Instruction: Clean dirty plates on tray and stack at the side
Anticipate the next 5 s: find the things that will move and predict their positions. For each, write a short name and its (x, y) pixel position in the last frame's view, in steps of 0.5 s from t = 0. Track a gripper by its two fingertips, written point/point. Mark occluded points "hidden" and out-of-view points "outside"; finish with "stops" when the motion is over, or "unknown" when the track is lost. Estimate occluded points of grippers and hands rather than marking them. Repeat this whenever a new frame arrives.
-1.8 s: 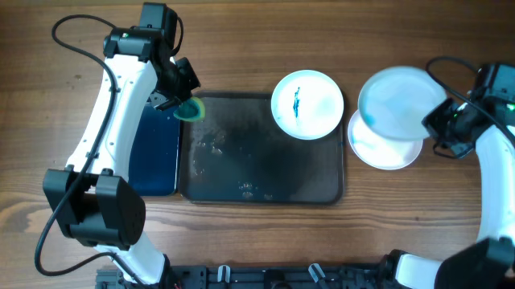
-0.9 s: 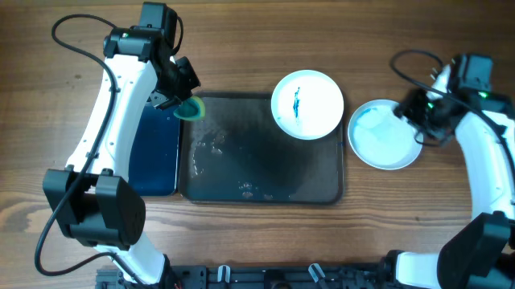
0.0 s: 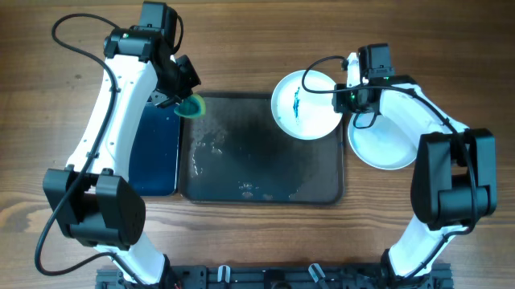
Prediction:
green and yellow sponge: (190, 106) (191, 105) (203, 112) (216, 120) (229, 142) (238, 155) (251, 157) (256, 151) (260, 142) (241, 154) (239, 160)
white plate with blue stain: (307, 104) (303, 105) (271, 125) (260, 136) (255, 146) stops
robot's left gripper: (187, 94)/(187, 94) (187, 93)/(187, 93) (200, 99)/(201, 99) (217, 108)/(217, 108) (230, 129)/(230, 129) (242, 145)/(242, 145) (262, 149)/(262, 149) (230, 149)/(231, 149) (271, 140)/(271, 140) (225, 144)/(226, 144) (258, 150)/(258, 150)
robot's right gripper: (334, 101)/(344, 102) (336, 105)/(337, 105) (307, 125)/(308, 125) (295, 136)/(295, 136) (283, 145)/(291, 146) (287, 147)/(288, 147) stops

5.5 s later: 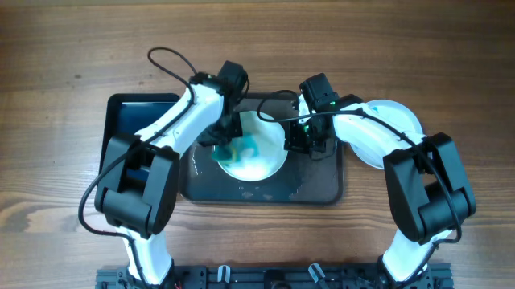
green and yellow sponge: (226, 151) (207, 123) (200, 116) (201, 116) (202, 113) (203, 113) (204, 113) (205, 113) (205, 113) (204, 114) (202, 118)
white plate with blue stain: (251, 146) (251, 144) (253, 147) (288, 127) (311, 109) (293, 119) (275, 128) (291, 132) (358, 128) (382, 134) (385, 134)
robot's left gripper: (219, 141)/(219, 141) (206, 110)/(207, 110) (198, 104)/(199, 104) (199, 104)/(200, 103) (200, 100)/(200, 100) stops
robot's right gripper: (287, 147)/(287, 148) (285, 144)/(287, 144) (290, 149)/(290, 149) (330, 123)/(330, 123) (338, 112)/(338, 112) (323, 102)/(323, 102) (302, 117)/(303, 117) (331, 118)/(331, 118) (422, 136)/(422, 136) (414, 156)/(414, 156) (403, 134)/(426, 152)

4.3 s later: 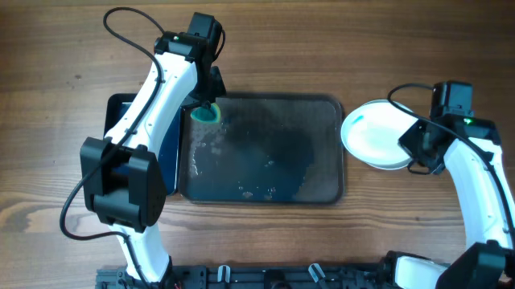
green and yellow sponge: (205, 113) (203, 116) (189, 123) (142, 143) (146, 152) stops
robot's left gripper: (204, 101)/(204, 100) (204, 101)/(204, 101) (189, 110)/(189, 110) (135, 139)/(135, 139) (127, 137)/(163, 120) (128, 116)/(164, 98) stops
robot's right gripper: (415, 152)/(415, 152) (413, 142)/(425, 153) (374, 90)/(400, 104) (316, 106)/(345, 111) (317, 106)/(346, 111) (329, 77)/(373, 81) (342, 77)/(385, 89) (342, 73)/(390, 70) (342, 138)/(383, 126) (349, 153)/(389, 143) (358, 151)/(398, 145)

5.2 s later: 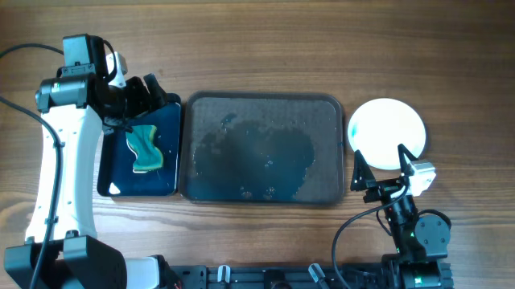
robot's left gripper: (128, 116)/(165, 98) (128, 116)/(165, 98) (115, 89)/(156, 75) (122, 143)/(163, 137) (127, 149)/(172, 151) (131, 152)/(175, 155) (127, 153)/(171, 154) stops

